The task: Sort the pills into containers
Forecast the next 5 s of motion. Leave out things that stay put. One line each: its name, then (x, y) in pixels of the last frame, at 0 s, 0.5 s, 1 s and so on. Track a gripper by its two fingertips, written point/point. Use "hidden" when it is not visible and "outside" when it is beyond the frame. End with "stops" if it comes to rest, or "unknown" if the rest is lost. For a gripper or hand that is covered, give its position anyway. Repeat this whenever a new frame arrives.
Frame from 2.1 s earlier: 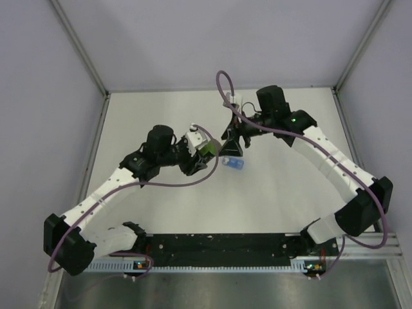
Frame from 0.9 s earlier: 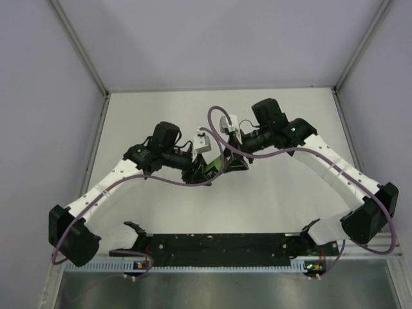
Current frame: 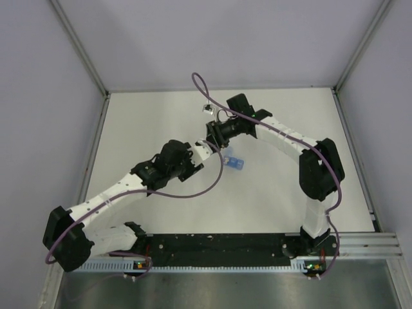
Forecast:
green pill bottle: hidden hidden (216, 159) (216, 162) (212, 161) (207, 153) hidden hidden hidden (211, 155) (213, 156)
robot's left gripper: (184, 157)/(191, 168) (185, 145)/(194, 155) (209, 163)/(212, 174) (212, 171)/(213, 182) (206, 168)/(209, 179) (195, 155)/(202, 166) (189, 153)/(197, 164) (185, 143)/(193, 153) (194, 149)/(202, 161) (207, 160)/(211, 171) (208, 162)/(212, 173)
robot's right gripper: (200, 157)/(203, 154) (207, 157)/(211, 149) (226, 162)/(226, 137) (224, 169)/(221, 149) (219, 168)/(218, 157) (209, 155)/(211, 148) (205, 155)/(209, 150) (206, 155)/(209, 153) (211, 158)/(217, 147) (214, 158)/(219, 145) (212, 162)/(216, 150)

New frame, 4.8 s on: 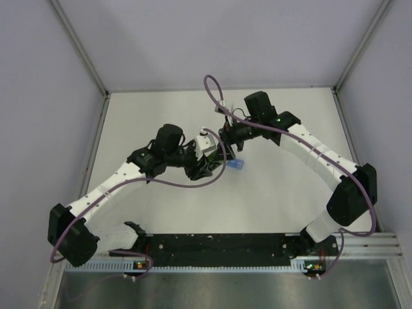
green pill bottle: (213, 158) (212, 154) (212, 154) (246, 135) (270, 133) (276, 134) (277, 134) hidden hidden hidden hidden
robot's left gripper: (208, 162)/(212, 174) (207, 159)/(212, 171) (206, 158)/(212, 171) (200, 149)/(210, 166) (198, 148)/(209, 165) (199, 149)/(209, 165) (199, 149)/(209, 166) (193, 146)/(205, 162) (171, 135)/(188, 143) (157, 133)/(175, 136) (155, 133)/(173, 134)
robot's right gripper: (212, 160)/(217, 148) (212, 162)/(214, 155) (212, 161)/(215, 153) (244, 138)/(251, 132) (270, 135)/(279, 129) (275, 138)/(283, 133) (271, 139)/(286, 130) (264, 126)/(281, 114) (246, 156)/(257, 140) (238, 164)/(247, 149) (235, 168)/(243, 154)

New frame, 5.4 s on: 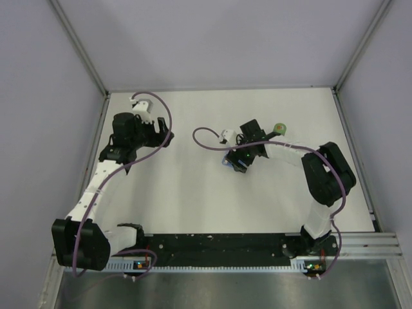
blue pill organizer: (233, 163) (233, 163) (234, 164) (223, 157) (217, 159) (216, 159) (216, 158) (216, 156) stops
robot's left gripper: (155, 133)/(173, 134) (156, 132)/(173, 134) (156, 133)/(173, 134) (179, 135)/(190, 138) (202, 136)/(207, 140) (211, 140)/(214, 144) (213, 143)/(215, 148) (213, 148)/(215, 153) (212, 150)/(215, 156) (210, 148)/(214, 155) (203, 142)/(210, 149)
robot's right gripper: (235, 169)/(241, 157) (236, 169)/(241, 159) (237, 169)/(240, 162) (228, 160)/(231, 151) (222, 168)/(223, 159) (222, 166)/(223, 158) (222, 165)/(224, 157) (222, 162)/(225, 154) stops

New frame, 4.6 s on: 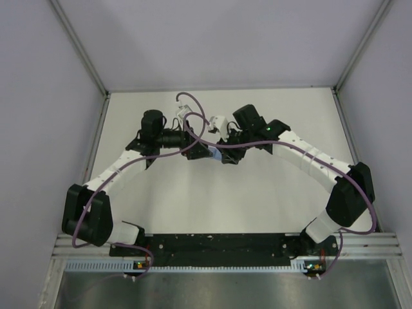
robot's left gripper: (208, 147)/(213, 154) (202, 142)/(209, 147) (206, 147)/(212, 145) (208, 145)/(213, 142) (209, 147)/(214, 142) (213, 149)/(216, 145) stops

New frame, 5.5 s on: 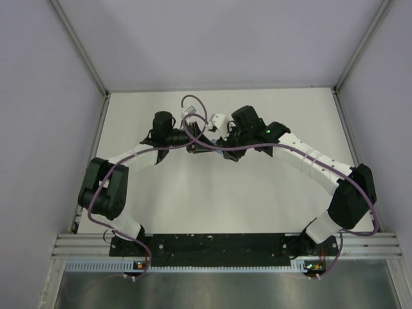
blue pill organizer: (219, 148) (220, 148) (221, 148) (221, 147) (220, 147) (220, 147) (220, 148) (220, 148) (221, 152) (219, 160) (218, 162)
robot's left gripper: (216, 149)/(218, 148) (216, 148)/(217, 147) (215, 148)/(216, 146) (215, 148)/(216, 147) (214, 148)/(215, 147) (214, 148)/(215, 147) (214, 148)/(215, 147) (214, 148)/(215, 147) (214, 152)/(215, 151) (214, 161)/(216, 159) (212, 163)/(214, 161)
robot's right gripper: (225, 156)/(229, 147) (222, 158)/(230, 143) (221, 152)/(229, 137) (226, 144)/(234, 132) (224, 154)/(228, 146) (223, 155)/(225, 151) (224, 155)/(225, 151) (224, 156)/(227, 148) (233, 150)/(239, 141) (237, 152)/(244, 142) (238, 154)/(245, 143)

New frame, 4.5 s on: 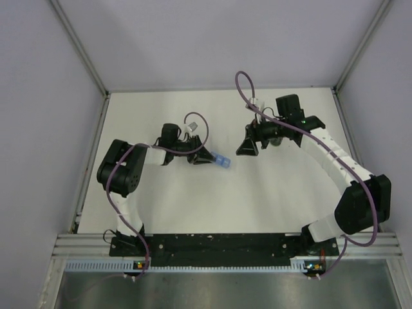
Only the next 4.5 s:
robot's left gripper: (214, 161)/(216, 159) (212, 163)/(214, 161) (210, 164)/(214, 162) (207, 163)/(215, 160) (200, 159)/(212, 158) (187, 153)/(203, 153) (172, 133)/(192, 137) (155, 124)/(177, 129) (150, 131)/(173, 137) (149, 136)/(172, 139)
robot's right gripper: (237, 152)/(244, 142) (238, 154)/(245, 143) (238, 154)/(245, 142) (239, 153)/(247, 141) (242, 153)/(251, 140) (250, 147)/(265, 132) (264, 149)/(284, 136) (270, 143)/(294, 133) (272, 145)/(295, 136) (272, 145)/(296, 136)

